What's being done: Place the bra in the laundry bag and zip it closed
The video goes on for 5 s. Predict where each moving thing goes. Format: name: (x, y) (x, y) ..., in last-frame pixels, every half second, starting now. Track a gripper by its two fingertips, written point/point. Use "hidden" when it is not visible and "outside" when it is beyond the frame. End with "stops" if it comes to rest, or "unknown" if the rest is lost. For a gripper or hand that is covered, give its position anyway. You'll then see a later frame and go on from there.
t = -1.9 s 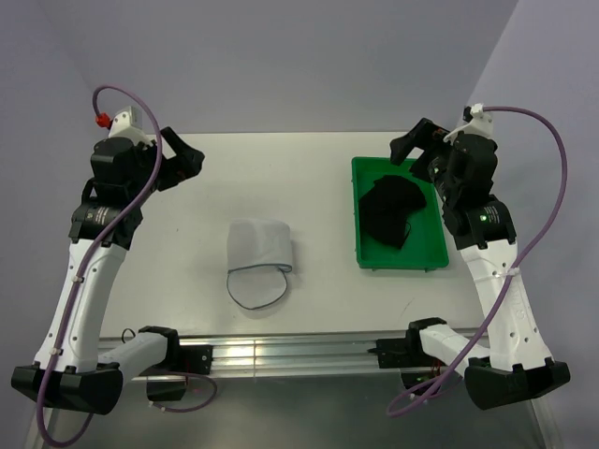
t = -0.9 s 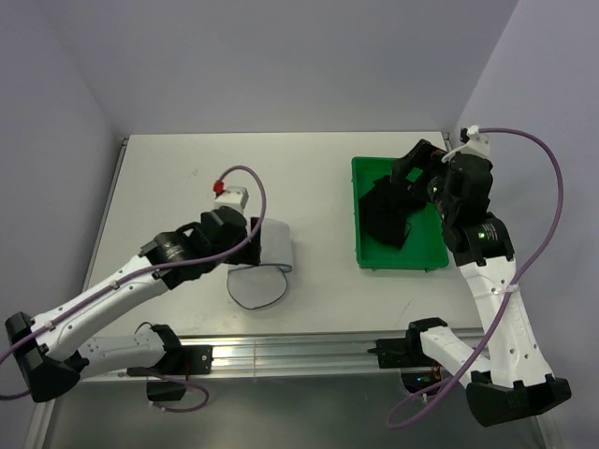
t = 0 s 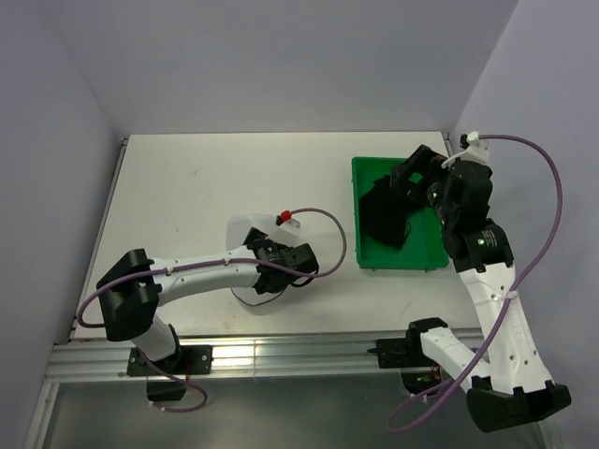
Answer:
white mesh laundry bag: (258, 255) (246, 235) (217, 213) (212, 207) stops
black bra: (389, 210) (389, 210) (389, 210) (389, 210) (389, 210) (389, 210) (388, 207) (388, 203) (388, 199) (387, 189) (383, 166)
robot's left gripper: (238, 253)/(259, 262) (243, 234)/(243, 234) (210, 210)/(210, 210) (204, 197)/(231, 192) (207, 183)/(238, 178) (208, 181)/(239, 176) (208, 180)/(239, 176) (209, 179)/(241, 174) (212, 179)/(243, 175) (215, 177)/(246, 173) (210, 170)/(242, 166)
robot's right gripper: (394, 167)/(424, 180) (393, 166)/(423, 179) (380, 169)/(409, 183) (383, 195)/(409, 208) (373, 219)/(399, 225) (370, 236)/(396, 237) (370, 235)/(391, 235) (366, 220)/(383, 220) (369, 216)/(375, 216) (374, 196)/(374, 196) (387, 153)/(387, 153)

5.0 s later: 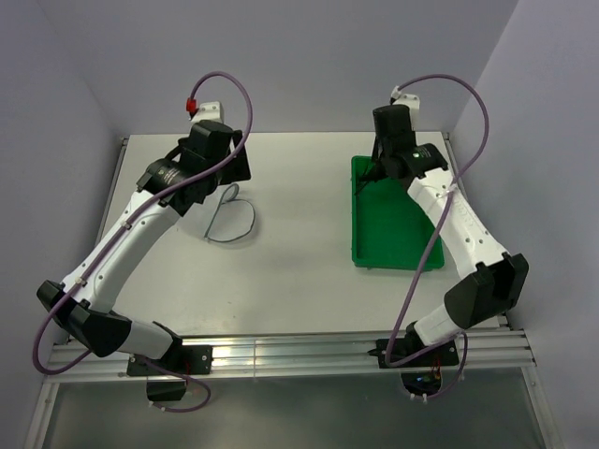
black bra: (386, 166) (335, 179) (304, 229) (320, 255) (315, 254) (311, 250) (307, 246) stops
robot's left gripper: (210, 170)/(242, 166) (206, 168)/(238, 164) (200, 172)/(233, 168) (215, 192)/(246, 190) (263, 229)/(289, 230) (278, 243)/(302, 245) (261, 242)/(285, 243) (251, 234)/(279, 233) (265, 218)/(290, 218) (271, 231)/(293, 232) (270, 239)/(292, 241)
robot's right gripper: (387, 153)/(387, 153) (352, 133)/(352, 133) (318, 234)/(318, 234) (331, 263)/(331, 263) (333, 257)/(333, 257) (320, 242)/(320, 242) (302, 234)/(310, 234) (300, 227)/(321, 228) (318, 240)/(336, 244) (334, 247)/(351, 253) (327, 238)/(344, 245)

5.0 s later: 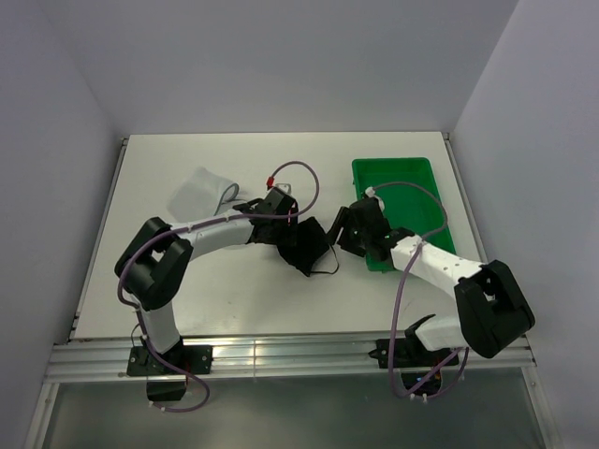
white mesh laundry bag: (212, 207) (212, 207) (212, 207) (212, 207) (212, 207) (212, 207) (212, 207) (217, 208) (230, 210) (239, 227) (248, 230)
black bra: (303, 245) (301, 246) (301, 246) (303, 245) (305, 240) (300, 228) (298, 225) (288, 217) (269, 218) (269, 222) (267, 230)
robot's left gripper: (271, 239)/(292, 241) (272, 243)/(292, 244) (275, 244)/(293, 245) (270, 240)/(292, 242) (223, 200)/(251, 199) (203, 200)/(227, 203) (207, 198)/(224, 201) (215, 198)/(215, 198) (228, 193)/(228, 193) (240, 219)/(240, 219) (261, 216)/(261, 216)
robot's right gripper: (325, 238)/(343, 245) (304, 246)/(322, 254) (302, 250)/(313, 255) (311, 251)/(312, 251) (312, 244)/(313, 245) (307, 232)/(308, 232) (307, 231)/(307, 231) (303, 229)/(304, 230) (278, 228)/(279, 228) (278, 227)/(279, 227) (268, 236)/(269, 236)

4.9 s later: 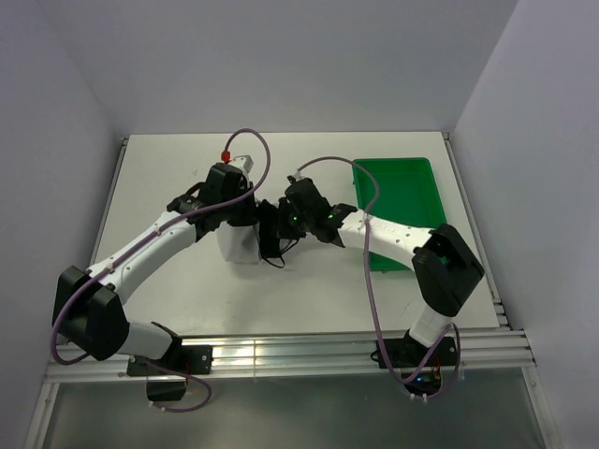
white mesh laundry bag: (247, 230) (255, 232) (265, 228) (275, 221) (282, 212) (290, 228) (295, 246) stops
black bra: (267, 229) (271, 232) (279, 232) (288, 225) (294, 219) (301, 232) (305, 244) (301, 246) stops
robot's left gripper: (260, 217)/(260, 217) (264, 212)/(264, 212) (280, 217)/(280, 217) (289, 236)/(289, 236) (288, 235)/(288, 235) (292, 235)/(292, 235) (293, 245)/(293, 245) (291, 235)/(291, 235) stops
robot's right gripper: (270, 234)/(271, 234) (275, 239)/(276, 239) (276, 237)/(276, 237) (277, 218)/(278, 218) (300, 202)/(300, 202) (299, 212)/(311, 213) (301, 207)/(326, 209) (330, 217)/(347, 220) (322, 229)/(332, 232) (327, 224)/(337, 227) (326, 237)/(335, 239)

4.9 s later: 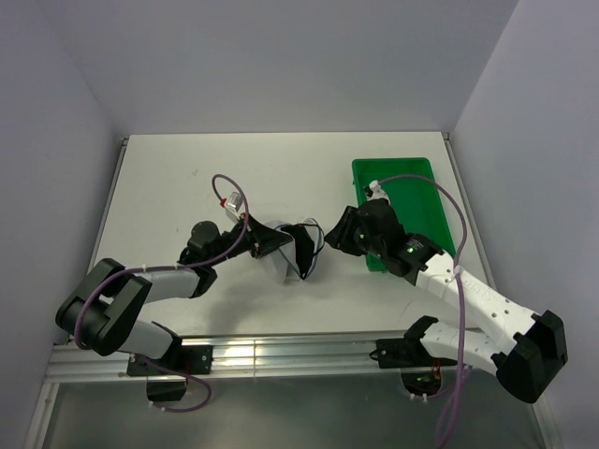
white mesh laundry bag: (292, 249) (292, 249) (292, 249) (291, 249) (291, 249) (292, 248) (293, 247) (297, 236) (303, 217) (293, 230) (293, 239)
black bra: (299, 247) (299, 247) (299, 247) (299, 247) (299, 247) (300, 247) (301, 247) (303, 236) (303, 221) (292, 235) (290, 243)
robot's left gripper: (291, 237)/(291, 237) (292, 238)/(292, 238) (292, 238)/(292, 238) (292, 238)/(292, 238) (292, 237)/(292, 237) (293, 238)/(293, 238) (294, 235)/(294, 235) (300, 232)/(300, 232) (296, 221)/(296, 221) (277, 241)/(277, 241) (277, 245)/(277, 245)
robot's right gripper: (326, 237)/(335, 239) (326, 235)/(335, 238) (329, 236)/(337, 238) (325, 239)/(332, 241) (321, 234)/(328, 237) (316, 236)/(324, 239) (323, 234)/(334, 237) (320, 229)/(330, 231) (336, 175)/(336, 175) (315, 202)/(316, 201) (285, 213)/(308, 207)

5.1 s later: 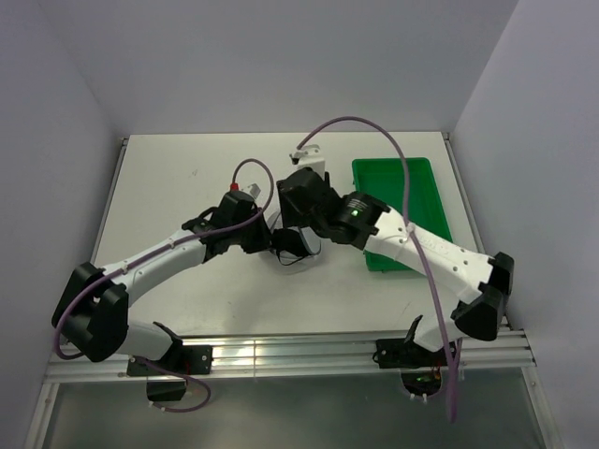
robot's left gripper: (277, 245)/(277, 245) (277, 252)/(277, 252) (276, 255)/(276, 255) (271, 260)/(276, 257) (263, 250)/(274, 246) (257, 252)/(268, 248) (269, 256)/(280, 255) stops
robot's right gripper: (287, 209)/(311, 204) (326, 239)/(347, 241) (309, 245)/(328, 249) (301, 237)/(316, 241) (302, 236)/(317, 241) (308, 250)/(324, 258) (314, 245)/(328, 257) (318, 247)/(329, 264) (315, 244)/(322, 257) (312, 237)/(316, 245) (308, 237)/(309, 239)

